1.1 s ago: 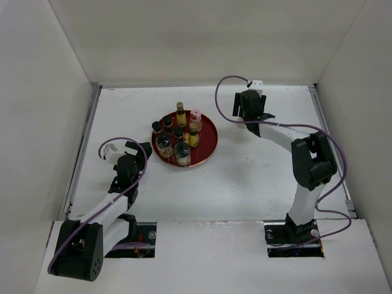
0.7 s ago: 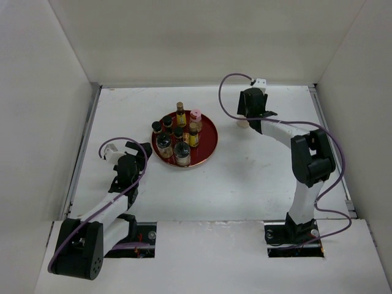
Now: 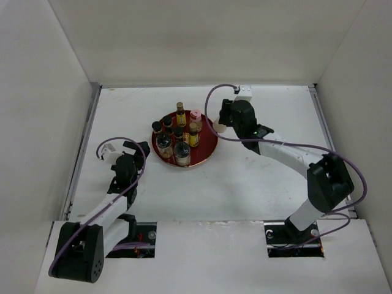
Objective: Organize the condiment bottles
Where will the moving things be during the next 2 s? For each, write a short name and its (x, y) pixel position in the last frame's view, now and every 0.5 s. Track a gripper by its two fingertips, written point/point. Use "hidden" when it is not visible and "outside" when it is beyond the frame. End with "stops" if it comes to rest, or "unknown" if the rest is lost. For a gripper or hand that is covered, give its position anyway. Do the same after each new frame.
cream shaker bottle with pale yellow cap: (221, 122) (207, 132) stops
robot's left gripper: (136, 157)/(145, 142) (128, 156)/(137, 140) (128, 156)/(138, 141) stops
robot's right gripper: (221, 112)/(231, 112) (203, 124)/(213, 123) (203, 124)/(213, 122) (200, 122)/(217, 120) (225, 128)/(232, 128)

